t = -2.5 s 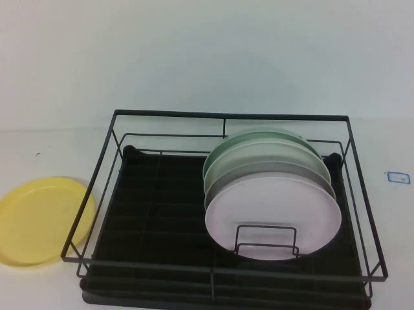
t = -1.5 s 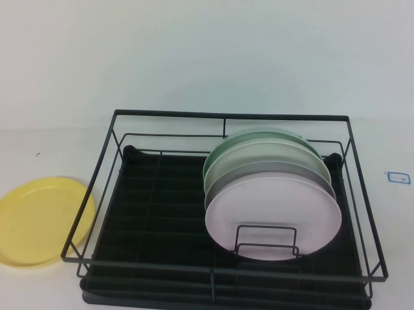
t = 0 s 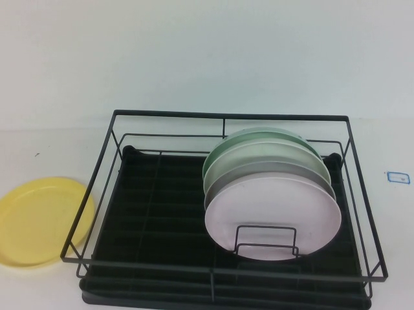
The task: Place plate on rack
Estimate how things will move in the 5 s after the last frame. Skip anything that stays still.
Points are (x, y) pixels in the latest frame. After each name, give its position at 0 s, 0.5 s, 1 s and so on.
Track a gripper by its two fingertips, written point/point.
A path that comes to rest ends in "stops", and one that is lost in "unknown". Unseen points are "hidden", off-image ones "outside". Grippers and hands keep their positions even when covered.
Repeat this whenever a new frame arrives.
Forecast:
yellow plate: (43, 222) (43, 222) (43, 222) (43, 222) (43, 222) (43, 222) (43, 222) (43, 222) (54, 194) (74, 148) (93, 102)
robot's left gripper: outside outside outside outside (28, 37)/(28, 37) outside outside outside outside outside outside
robot's right gripper: outside outside outside outside (374, 188)/(374, 188) (370, 205)/(370, 205) (367, 195)/(367, 195) (366, 194)/(366, 194) (364, 192)/(364, 192) (358, 183)/(358, 183) (295, 115)/(301, 112)

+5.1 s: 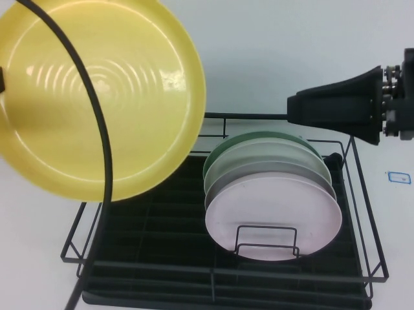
yellow plate: (97, 93) (129, 103) (176, 110) (219, 129) (248, 176) (280, 172) (276, 200) (273, 223) (266, 228) (266, 234) (266, 234)
robot's left gripper: outside outside (61, 61)/(61, 62) (112, 77)/(118, 78) outside outside outside outside outside outside outside
robot's right gripper: (289, 104)/(297, 100) (288, 69)/(289, 67) (284, 59)/(283, 59) (277, 79)/(277, 77) (294, 124)/(296, 117) (299, 138)/(300, 129) (294, 162)/(295, 154) (291, 189)/(293, 181) (281, 191)/(293, 157) outside outside

